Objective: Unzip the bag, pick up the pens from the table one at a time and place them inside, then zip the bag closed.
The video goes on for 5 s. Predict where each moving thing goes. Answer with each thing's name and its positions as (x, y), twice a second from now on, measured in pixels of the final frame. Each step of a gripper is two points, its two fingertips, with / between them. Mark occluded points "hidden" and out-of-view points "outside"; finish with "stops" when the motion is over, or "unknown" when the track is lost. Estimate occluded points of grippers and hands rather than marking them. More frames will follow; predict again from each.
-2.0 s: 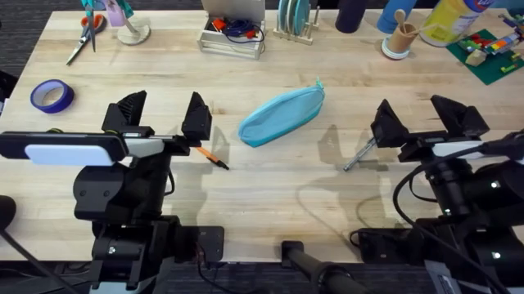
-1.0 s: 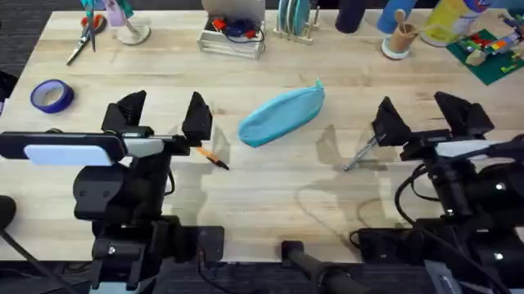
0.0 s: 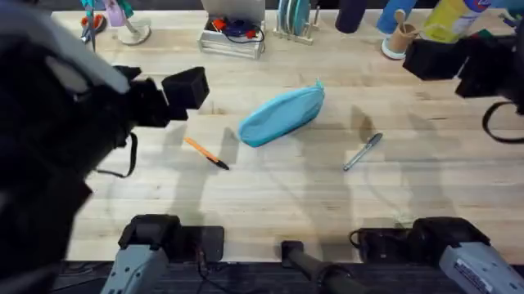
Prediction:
robot's left gripper: (140, 69)/(191, 68) (154, 63)/(201, 60) (162, 75)/(206, 72) (167, 81)/(211, 84) (193, 69)/(228, 97) (208, 78)/(236, 113) (234, 91)/(249, 129) (230, 89)/(239, 125) (239, 99)/(243, 132) (240, 101)/(243, 133) (251, 107)/(251, 141)
robot's right gripper: (415, 45)/(470, 43) (391, 65)/(438, 64) stops

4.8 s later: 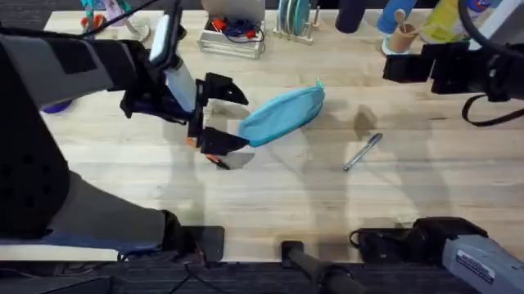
robot's left gripper: (248, 104)/(248, 138) (250, 108)/(250, 141) (250, 121)/(250, 126) stops
robot's right gripper: (391, 64)/(438, 64) (391, 64)/(438, 64) (391, 64)/(438, 64) (391, 64)/(438, 64) (385, 67)/(431, 55) (363, 76)/(400, 60) (354, 80)/(386, 53) (355, 78)/(386, 48) (355, 54)/(391, 30) (352, 40)/(386, 37) (345, 44)/(375, 49)

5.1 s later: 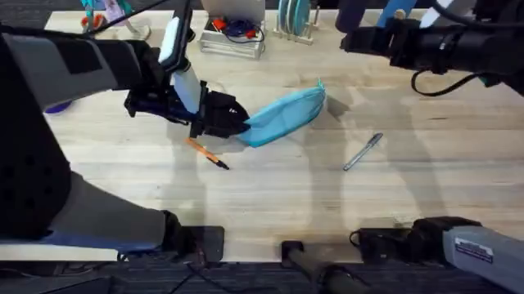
robot's right gripper: (345, 43)/(375, 50) (338, 46)/(364, 64) (333, 39)/(359, 62) (322, 47)/(348, 71) (317, 61)/(342, 83) (309, 65)/(336, 85) (310, 69)/(337, 89) (308, 74)/(330, 89) (314, 78)/(326, 86) (322, 84)/(322, 84) (322, 82)/(322, 82)

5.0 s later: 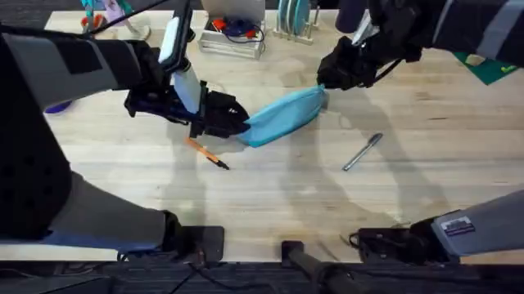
robot's right gripper: (322, 82)/(322, 82) (325, 73)/(325, 73) (322, 72)/(322, 72) (310, 76)/(310, 76) (308, 69)/(308, 69) (299, 74)/(299, 74) (278, 88)/(278, 88) (263, 100)/(263, 100) (255, 108)/(255, 108) (250, 113)/(250, 113) (246, 117)/(246, 117)

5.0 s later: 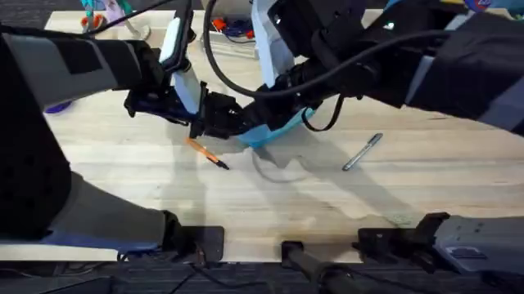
robot's left gripper: (250, 124)/(250, 124) (250, 124)/(250, 124) (250, 124)/(250, 124) (250, 124)/(250, 124) (250, 124)/(250, 124) (250, 117)/(250, 131) (250, 108)/(250, 142) (250, 114)/(250, 147) (239, 101)/(238, 131) (230, 91)/(233, 113) (194, 78)/(210, 100)
robot's right gripper: (246, 117)/(246, 117) (240, 121)/(240, 121) (228, 132)/(251, 113) (231, 127)/(258, 98) (267, 107)/(297, 75) (308, 115)/(341, 80) (310, 113)/(345, 77) (314, 108)/(351, 76) (323, 93)/(362, 58) (324, 86)/(364, 51) (324, 86)/(362, 47)

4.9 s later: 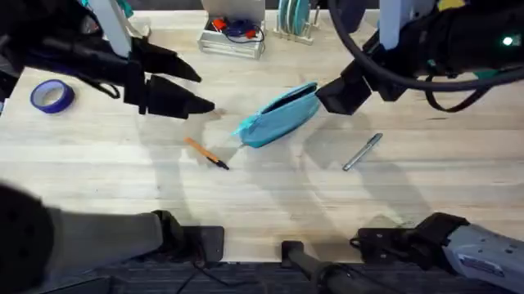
robot's left gripper: (201, 79)/(213, 101) (166, 84)/(199, 105) (155, 88)/(195, 107) stops
robot's right gripper: (324, 85)/(362, 47) (324, 86)/(362, 48) (328, 90)/(366, 52) (322, 101)/(357, 64) (306, 70)/(351, 59) (302, 53)/(344, 74) (318, 52)/(334, 65) (320, 65)/(321, 65) (318, 76)/(318, 77) (312, 87)/(313, 87) (312, 84)/(312, 84)

